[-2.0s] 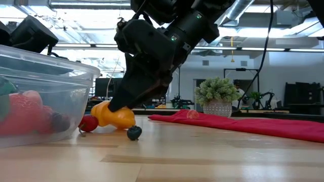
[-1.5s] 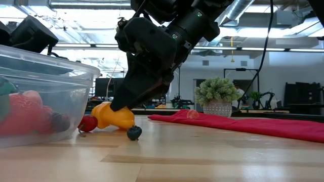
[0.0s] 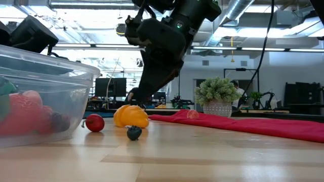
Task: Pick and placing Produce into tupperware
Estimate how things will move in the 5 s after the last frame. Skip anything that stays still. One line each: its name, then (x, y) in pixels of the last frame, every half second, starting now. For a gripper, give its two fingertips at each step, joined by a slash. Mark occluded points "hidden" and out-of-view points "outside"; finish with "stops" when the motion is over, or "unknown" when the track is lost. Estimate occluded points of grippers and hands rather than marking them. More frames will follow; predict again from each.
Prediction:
yellow bell pepper: (131, 117) (131, 117) (131, 117) (132, 117) (135, 117) (138, 113) (138, 93) (104, 28) (78, 10) (39, 42) (24, 85)
robot's right gripper: (139, 99)/(141, 100) (125, 113)/(137, 115) (109, 111)/(126, 116) (113, 126)/(128, 129) (117, 128)/(129, 130) (119, 126)/(130, 129) (121, 103)/(131, 108) (85, 24)/(94, 42) outside/(64, 3) outside/(34, 26) outside/(38, 28)

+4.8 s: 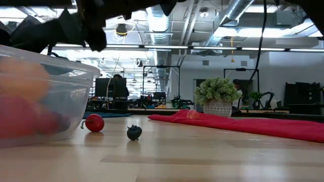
yellow bell pepper: (21, 79) (29, 94) (34, 105) stops
robot's left gripper: (79, 116)/(72, 120) (79, 116)/(72, 120) (82, 113)/(76, 115) (94, 7)/outside (81, 31)/(71, 21) (68, 22)/(54, 10) outside outside outside stops
robot's right gripper: outside/(30, 36) outside outside outside/(196, 15) (220, 7)/(214, 34) (179, 69)/(186, 83) (160, 89)/(169, 102) (156, 82)/(166, 97) (134, 102)/(148, 112) (138, 117)/(153, 123) (132, 121)/(147, 128)

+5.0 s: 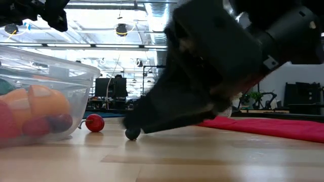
robot's left gripper: outside outside outside outside outside outside outside outside outside outside (70, 3)/outside
robot's right gripper: (132, 121)/(147, 128) (117, 134)/(133, 137) (133, 155)/(144, 154) (145, 164)/(149, 162) (149, 135)/(151, 136) (117, 49)/(120, 55) outside/(83, 3) (10, 7)/(22, 21) (25, 17)/(49, 43) (109, 71)/(116, 77) (128, 90)/(133, 90)

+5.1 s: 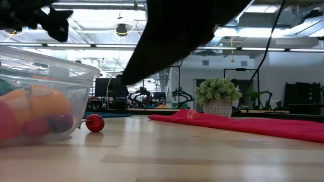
robot's left gripper: (72, 9)/outside (98, 28)/(91, 18) (121, 65)/(118, 53) (148, 59)/(145, 40) (144, 60)/(142, 45) (148, 64)/(146, 53) (145, 63)/(142, 51) (145, 64)/(142, 52) (147, 67)/(147, 58) (120, 80)/(124, 73) (105, 90)/(113, 83)
robot's right gripper: (128, 85)/(132, 85) (190, 1)/(190, 7) (240, 29)/(236, 36) (276, 39)/(266, 46) (283, 29)/(280, 34) (256, 34)/(258, 39) outside/(219, 8) (240, 36)/(235, 42) (251, 87)/(247, 90) (269, 87)/(262, 91) (272, 86)/(264, 90)

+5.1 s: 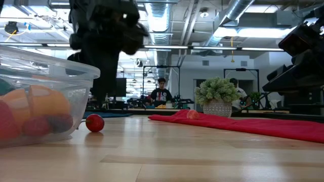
yellow bell pepper: (34, 105) (34, 105) (34, 105) (32, 105) (30, 105) (30, 105) (29, 105) stops
red cherry with stem: (94, 123) (94, 123) (92, 123) (90, 123) (90, 123) (88, 124) (86, 124) (86, 124) (85, 124) (72, 91) (56, 50)
clear plastic tupperware: (44, 97) (44, 97) (43, 97) (41, 97) (39, 97) stops
robot's left gripper: (104, 100)/(112, 93) (109, 107)/(116, 103) (106, 115)/(113, 110) (88, 131)/(93, 130) (100, 116)/(107, 114) (89, 117)/(96, 115) (86, 117)/(93, 115) (75, 132)/(81, 131) (80, 133)/(82, 133) (124, 107)/(127, 107) (114, 64)/(115, 62)

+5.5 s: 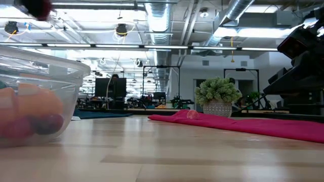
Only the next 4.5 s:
red cherry with stem: (39, 10) (41, 45) (42, 81) (43, 95) stops
robot's left gripper: (47, 24)/(42, 21) (27, 50)/(18, 54) (84, 4)/(86, 3) outside outside outside (162, 4)/outside (126, 52)/(128, 45) (121, 46)/(119, 38) (121, 41)/(118, 32)
robot's right gripper: (272, 87)/(265, 92) (270, 82)/(263, 87) (270, 80)/(263, 86) (263, 80)/(258, 85) (267, 80)/(261, 85) (266, 82)/(260, 87) (254, 71)/(250, 76) (234, 63)/(233, 69) (217, 71)/(220, 75) (180, 86)/(190, 91)

